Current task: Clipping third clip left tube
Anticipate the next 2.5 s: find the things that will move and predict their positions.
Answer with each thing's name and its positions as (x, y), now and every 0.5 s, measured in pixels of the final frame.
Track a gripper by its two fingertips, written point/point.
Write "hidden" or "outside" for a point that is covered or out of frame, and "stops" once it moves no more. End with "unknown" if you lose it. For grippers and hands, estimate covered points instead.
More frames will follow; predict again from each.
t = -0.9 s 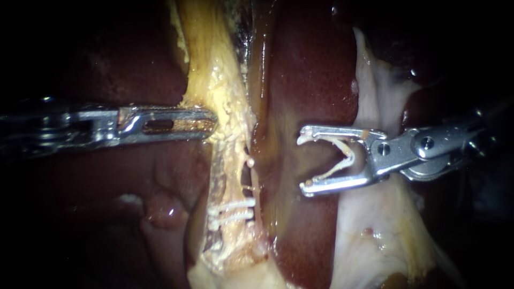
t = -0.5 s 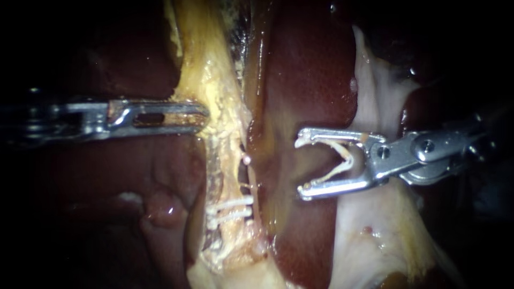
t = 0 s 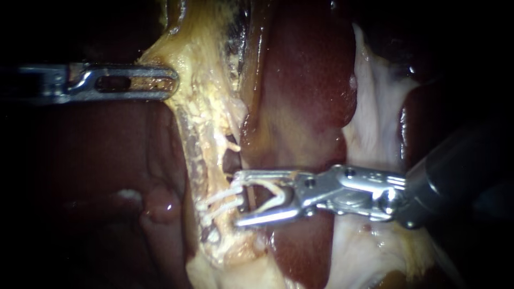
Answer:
white surgical clip: (263, 196) (246, 185) (238, 189) (228, 192) (199, 193) (199, 163)
left gripper: (178, 79)/(177, 88) (169, 80)/(168, 88) stops
right gripper: (236, 175)/(236, 222) (220, 167)/(219, 208) (212, 172)/(210, 213) (201, 178)/(199, 218) (170, 186)/(175, 211) (170, 160)/(173, 172)

